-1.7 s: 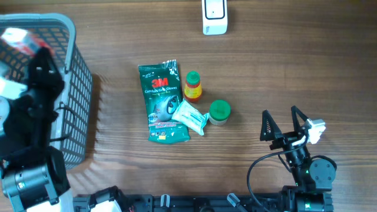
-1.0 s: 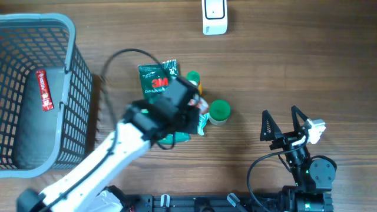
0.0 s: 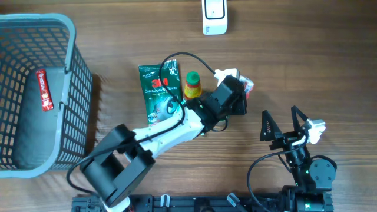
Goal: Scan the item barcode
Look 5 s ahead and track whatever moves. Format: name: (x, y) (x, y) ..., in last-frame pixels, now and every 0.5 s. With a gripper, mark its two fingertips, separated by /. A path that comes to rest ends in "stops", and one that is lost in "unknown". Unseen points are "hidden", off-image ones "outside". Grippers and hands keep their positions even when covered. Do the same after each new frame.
small pink tissue pack: (245, 87) (248, 95) (250, 100) stops
red stick sachet: (45, 90) (45, 90) (45, 90) (45, 90) (45, 90) (36, 87) (26, 84) (39, 65) (140, 101) (204, 122) (231, 121)
robot's left gripper: (243, 98)/(246, 98) (244, 95)/(251, 94) (219, 64)/(230, 65) (3, 79)/(19, 57) outside/(20, 75) (36, 100)/(60, 86) (45, 101)/(45, 101) (18, 57)/(18, 56) (156, 106)/(156, 106) (227, 116)/(228, 116) (243, 111)/(248, 111)

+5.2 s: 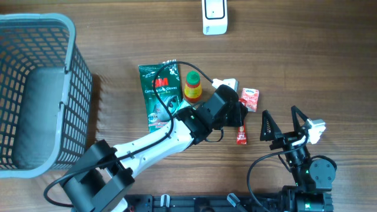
robot's left gripper: (243, 110)/(247, 110) (231, 99)/(238, 101) (158, 36)/(173, 38) outside outside/(54, 66) outside outside/(41, 165) (2, 156)/(66, 146) (56, 116)/(99, 112) (93, 108)/(127, 111) (106, 111)/(137, 115)
robot's right gripper: (265, 111)/(292, 107) (265, 111)/(292, 107) (265, 111)/(292, 107) (265, 111)/(292, 107) (265, 111)/(292, 107) (264, 112)/(277, 111) (250, 124)/(253, 124) (256, 123)/(270, 133) (232, 109)/(260, 107) (214, 109)/(239, 97) (207, 117)/(228, 102)

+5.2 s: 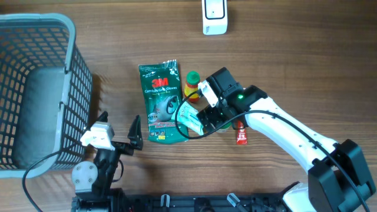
jar with green lid: (221, 120) (221, 120) (222, 120) (222, 121) (220, 119) (221, 120) (223, 126) (225, 141) (228, 116) (231, 81) hidden
robot's right gripper: (203, 121)/(224, 103) (206, 119)/(234, 116) (210, 126)/(235, 126) (214, 129)/(233, 130) (208, 116)/(236, 118) (212, 118)/(229, 120) (212, 127)/(230, 131) (209, 137)/(228, 147) (219, 139)/(237, 148) (239, 67)/(256, 79) (217, 27)/(236, 32)

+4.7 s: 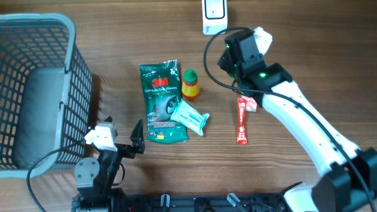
red stick sachet: (242, 121) (242, 121) (242, 121) (242, 121) (242, 121) (242, 121) (242, 121) (242, 121) (242, 121) (242, 121) (226, 128)
jar with green lid: (232, 67) hidden hidden hidden hidden hidden hidden (376, 94) stops
robot's right gripper: (227, 50)/(245, 59) (209, 16)/(228, 18) (210, 3)/(227, 4) (205, 1)/(222, 0) (366, 15)/outside outside outside (318, 50)/(336, 75) (224, 105)/(253, 107) (235, 117)/(255, 118) (249, 125)/(250, 125)

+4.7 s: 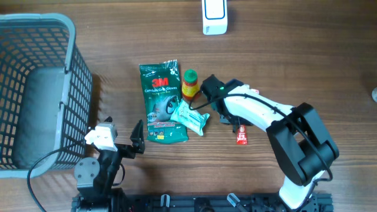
red stick sachet: (242, 121) (216, 132) (190, 143) (206, 145) (219, 114) (223, 66) hidden hidden hidden (367, 72) (367, 72)
robot's right gripper: (240, 119)/(251, 120) (224, 121)/(224, 121) (182, 141)/(182, 141) (175, 131)/(176, 131) (240, 113)/(241, 113) (208, 18)/(208, 18) outside outside (374, 33)/(376, 33) (370, 38)/outside (302, 60)/(303, 60)

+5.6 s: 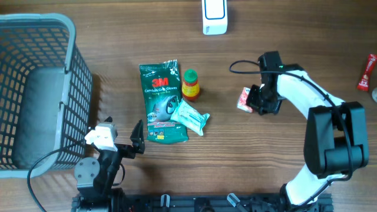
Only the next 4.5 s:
small pink tissue pack: (247, 100) hidden (237, 93) (237, 95) (236, 95) (234, 108) (231, 116) (229, 94) (229, 30) (217, 5)
robot's right gripper: (254, 110)/(254, 110) (217, 96)/(229, 102) (239, 82)/(250, 85) (244, 89)/(252, 91) (239, 88)/(250, 90) (244, 100)/(245, 100) (240, 124)/(241, 124) (232, 96)/(232, 97) (240, 23)/(241, 23) (217, 6)/(218, 6)

